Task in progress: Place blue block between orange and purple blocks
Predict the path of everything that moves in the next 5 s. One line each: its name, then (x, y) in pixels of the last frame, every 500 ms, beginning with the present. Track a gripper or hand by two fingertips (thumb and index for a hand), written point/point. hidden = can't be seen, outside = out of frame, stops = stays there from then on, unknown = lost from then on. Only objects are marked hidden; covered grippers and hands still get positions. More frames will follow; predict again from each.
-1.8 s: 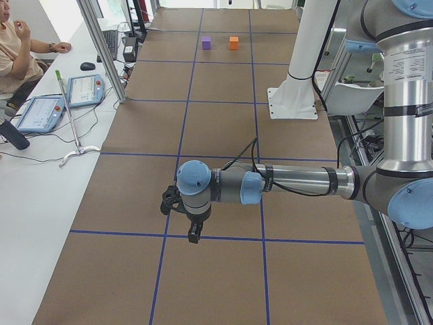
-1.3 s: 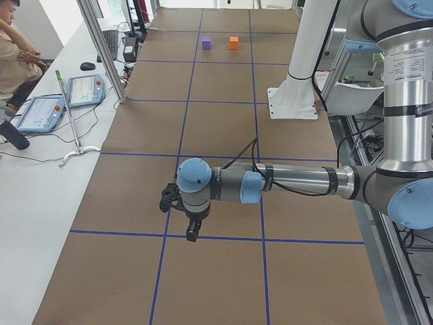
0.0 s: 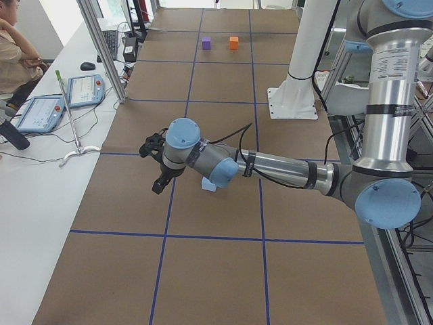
light blue block: (210, 181) (210, 181) (210, 181) (210, 181) (210, 181) (207, 162) (208, 142) (213, 124) (218, 105) (221, 97) (222, 97)
hand on the left: (36, 59)/(41, 62) (36, 60)/(40, 63) (36, 60)/(40, 64) (36, 61)/(39, 65) (36, 61)/(39, 65) (36, 59)/(39, 63) (36, 58)/(40, 60) (37, 57)/(41, 57) (38, 56)/(42, 54) (37, 54)/(41, 50) (36, 50)/(40, 47)
hand on the right: outside outside outside outside outside outside outside outside (20, 70)/(16, 73) (20, 73)/(15, 77) (19, 79)/(15, 84)
robot's left gripper: (163, 185)/(177, 168) (178, 180)/(187, 163) (195, 182)/(201, 166) (206, 186)/(212, 171) (212, 187)/(217, 174) (212, 173)/(216, 164) (208, 138)/(211, 129) (220, 108)/(222, 102) (225, 100)/(226, 94) (221, 100)/(223, 90) (206, 97)/(210, 86)

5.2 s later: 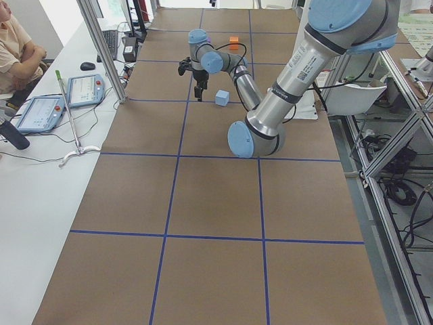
light blue block: (222, 97) hidden hidden (222, 97) (222, 97) (222, 97) (221, 96) (215, 81) (209, 65) (207, 45) (212, 42)
hand on the left: (36, 49)/(40, 46) (36, 46)/(37, 43) (35, 43)/(35, 39) (34, 40)/(32, 36) (34, 40)/(32, 36) (33, 41)/(32, 37) (32, 41)/(31, 37) (28, 43)/(28, 38) (25, 43)/(26, 40) stops
hand on the right: (18, 81)/(15, 86) (17, 78)/(14, 84) (16, 77)/(13, 84) (16, 77)/(12, 83) (16, 77)/(12, 83) (17, 77)/(13, 82) (18, 76)/(14, 82) (25, 75)/(21, 81) (30, 74)/(27, 81) (33, 74)/(30, 81) (33, 73)/(30, 80)
robot's left gripper: (200, 102)/(205, 91) (174, 133)/(185, 122) (162, 178)/(175, 164) (169, 242)/(184, 220) (175, 252)/(190, 229) stops
robot's right gripper: (212, 7)/(210, 4) (212, 28)/(213, 25) (223, 54)/(225, 48) (225, 78)/(227, 69) (219, 95)/(223, 86) (220, 99)/(223, 89) (221, 100)/(223, 92) (216, 92)/(218, 86) (209, 65)/(209, 59) (208, 44)/(207, 39) (218, 37)/(216, 33)

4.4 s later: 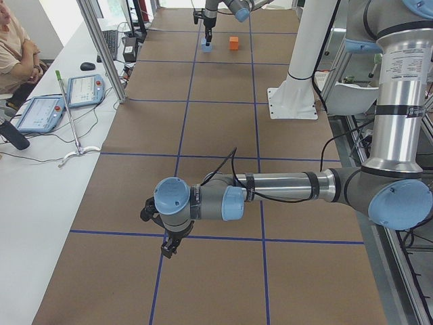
light blue block: (206, 45) (211, 43) (216, 40) (219, 39) (219, 41) stops
hand on the left: (25, 44)/(28, 41) (25, 45)/(29, 41) (25, 46)/(29, 42) (25, 46)/(29, 43) (24, 47)/(28, 44) (23, 48)/(26, 45) (21, 46)/(25, 43) (18, 40)/(22, 36) (13, 32)/(17, 25) stops
hand on the right: (32, 74)/(30, 81) (33, 73)/(30, 80) (33, 72)/(31, 79) (33, 71)/(31, 78) (33, 70)/(31, 77) (33, 69)/(31, 75) (32, 63)/(29, 68) (30, 49)/(27, 49) (27, 30)/(25, 25) (28, 26)/(26, 20) (28, 24)/(28, 18)
robot's left gripper: (174, 251)/(189, 228) (175, 252)/(190, 229) (175, 252)/(191, 229) (175, 252)/(191, 229) (175, 252)/(191, 229) (183, 261)/(197, 237) stops
robot's right gripper: (207, 46)/(206, 41) (216, 37)/(215, 33) (220, 37)/(220, 33) (219, 39)/(218, 35) (219, 37)/(218, 31) (216, 18)/(214, 12) (223, 6)/(221, 0) (227, 7)/(225, 1) stops

